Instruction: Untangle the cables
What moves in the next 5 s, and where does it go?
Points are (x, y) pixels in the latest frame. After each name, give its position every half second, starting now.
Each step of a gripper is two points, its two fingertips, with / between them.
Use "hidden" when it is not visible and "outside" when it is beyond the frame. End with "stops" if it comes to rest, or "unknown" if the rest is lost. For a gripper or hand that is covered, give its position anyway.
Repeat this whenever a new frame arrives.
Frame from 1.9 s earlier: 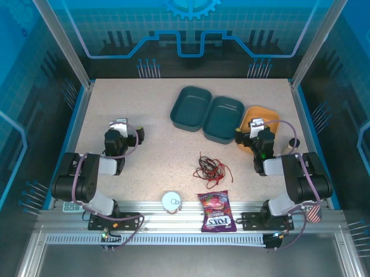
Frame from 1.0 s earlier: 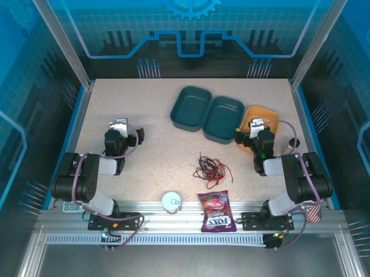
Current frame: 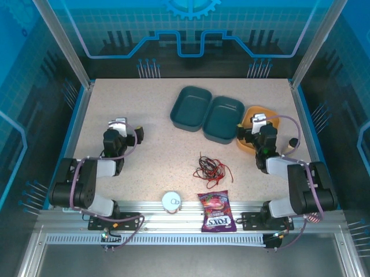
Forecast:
red cable: (214, 171) (214, 171) (214, 171) (207, 167) (191, 160) (173, 151) (170, 149) (171, 149) (171, 149) (176, 144) (181, 136)
red cable: (212, 173) (212, 173) (212, 173) (205, 169) (189, 161) (171, 152) (168, 150) (168, 149) (168, 149) (173, 148) (183, 143)
red cable: (216, 173) (216, 173) (216, 173) (209, 169) (194, 160) (175, 153) (172, 151) (172, 151) (172, 151) (176, 148) (186, 144)
black cable: (208, 168) (208, 168) (208, 168) (201, 164) (185, 156) (165, 148) (161, 148) (161, 148) (161, 148) (164, 147) (178, 148)
white cable: (211, 170) (211, 170) (211, 170) (205, 165) (188, 157) (169, 149) (166, 148) (166, 148) (166, 148) (171, 146) (183, 143)
robot's left gripper: (120, 127)/(139, 127) (119, 118)/(138, 117) (153, 140)/(171, 139) (151, 143)/(169, 141) (143, 144)/(160, 137) (132, 147)/(148, 137) (147, 145)/(161, 137) (151, 145)/(162, 139) (152, 145)/(162, 140) (155, 146)/(158, 144) (153, 148)/(156, 146)
robot's right gripper: (241, 125)/(261, 123) (238, 124)/(260, 122) (224, 154)/(242, 153) (212, 169)/(225, 170) (183, 153)/(184, 153) (164, 143)/(168, 142) (175, 142)/(182, 142) (179, 147)/(184, 147) (180, 146)/(181, 147) (185, 137)/(185, 137) (188, 124)/(188, 124)

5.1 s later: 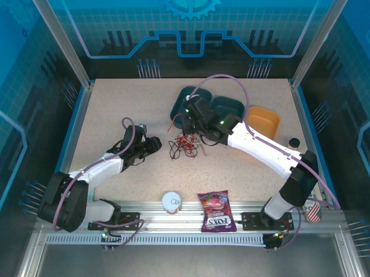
red cable: (183, 134) (183, 133) (185, 133) (185, 132) (193, 129) (205, 125) (225, 118) (245, 114) (260, 113) (267, 110) (264, 113)
red cable: (186, 142) (186, 141) (187, 141) (178, 142) (173, 144) stops
red cable: (189, 143) (189, 143) (189, 143) (179, 145) (176, 147) stops
black cable: (183, 148) (183, 148) (182, 148) (175, 150) (170, 153) (168, 154) stops
white cable: (186, 143) (186, 142) (186, 142) (178, 144) (173, 147) stops
robot's left gripper: (153, 146)/(159, 143) (171, 142)/(181, 147) (177, 138)/(182, 140) (165, 140)/(165, 140) (154, 144)/(154, 144) (152, 146)/(152, 146) (151, 146)/(151, 146) (150, 147)/(150, 147) (149, 147)/(154, 147) (143, 148)/(157, 147) (139, 149)/(157, 147)
robot's right gripper: (188, 122)/(188, 122) (188, 122)/(188, 122) (189, 126)/(189, 126) (203, 121)/(203, 121) (224, 113)/(224, 113) (248, 108)/(248, 108) (269, 96)/(269, 96) (288, 82)/(288, 82) (294, 72)/(294, 72) (290, 72)/(290, 72) (292, 78)/(292, 78)

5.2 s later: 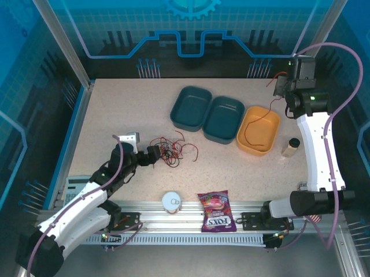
red cable: (261, 115) (259, 126) (257, 132) stops
robot's left gripper: (138, 149)/(157, 147) (139, 145)/(157, 143) (139, 143)/(158, 141) (140, 144)/(158, 141) (140, 144)/(158, 141) (143, 141)/(161, 138) (144, 142)/(161, 137) (147, 144)/(161, 138) (150, 141)/(161, 136) (153, 140)/(162, 136) (153, 141)/(163, 137)
robot's right gripper: (290, 84)/(290, 84) (286, 109)/(286, 109) (274, 120)/(274, 120) (264, 131)/(264, 131) (256, 134)/(261, 134) (257, 123)/(267, 124) (202, 129)/(211, 129) (177, 144)/(183, 144) (171, 150)/(177, 149) (175, 149)/(175, 149) (171, 142)/(171, 142)

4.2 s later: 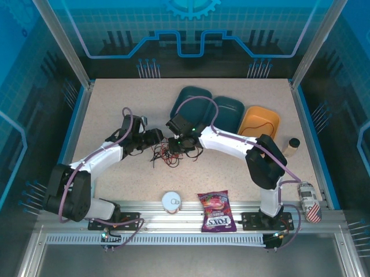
red cable: (171, 146) (171, 145) (170, 144) (170, 142) (173, 137) (180, 127) (189, 120) (197, 122) (220, 119) (247, 121) (256, 122)
red cable: (175, 149) (174, 149) (173, 148) (171, 148) (170, 146) (173, 147) (185, 155) stops
robot's left gripper: (152, 141)/(161, 136) (153, 139)/(162, 135) (153, 143)/(162, 138) (155, 143)/(160, 141) (153, 145)/(155, 144) (151, 146)/(153, 145) (150, 146)/(151, 145) (147, 147)/(151, 144) (144, 147)/(152, 142) (141, 147)/(154, 140) (138, 147)/(154, 139)
robot's right gripper: (173, 150)/(176, 149) (174, 149)/(174, 149) (169, 138)/(169, 138) (167, 128)/(167, 128) (174, 122)/(174, 122) (183, 116)/(183, 116) (192, 113)/(192, 113) (200, 114)/(200, 114) (224, 110)/(224, 110) (253, 106)/(253, 106) (269, 104)/(269, 104)

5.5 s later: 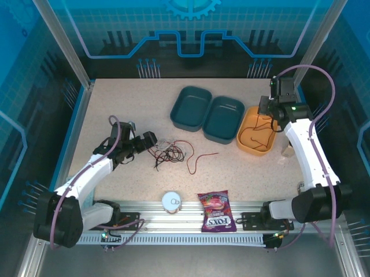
red cable: (263, 123) (260, 129) (257, 133) stops
robot's left gripper: (138, 148)/(154, 139) (137, 148)/(154, 139) (137, 148)/(154, 139) (137, 147)/(153, 139) (137, 147)/(154, 139) (139, 148)/(155, 141) (142, 149)/(157, 140) (144, 149)/(158, 140) stops
robot's right gripper: (269, 104)/(269, 104) (264, 115)/(264, 115) (257, 124)/(258, 124) (254, 119)/(262, 121) (250, 112)/(262, 115) (214, 129)/(224, 129) (191, 153)/(199, 153) (188, 155)/(194, 155) (187, 156)/(191, 157) (186, 155)/(191, 156) (188, 157)/(191, 158)

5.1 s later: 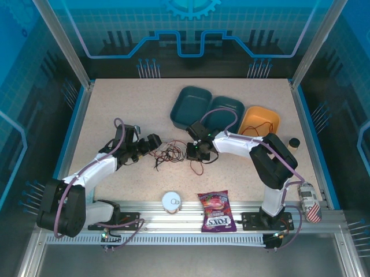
red cable: (187, 155) (184, 148) (182, 136) (193, 121) (224, 112) (250, 114) (259, 120) (261, 126) (259, 130) (258, 133) (258, 133)
robot's right gripper: (190, 158)/(191, 159) (189, 148)/(189, 148) (185, 134)/(185, 134) (197, 123)/(197, 123) (234, 110)/(234, 110) (263, 115)/(263, 115) (270, 117)/(270, 117) (268, 124)/(268, 124) (264, 127)/(264, 127) (259, 131)/(259, 131) (255, 124)/(263, 127)

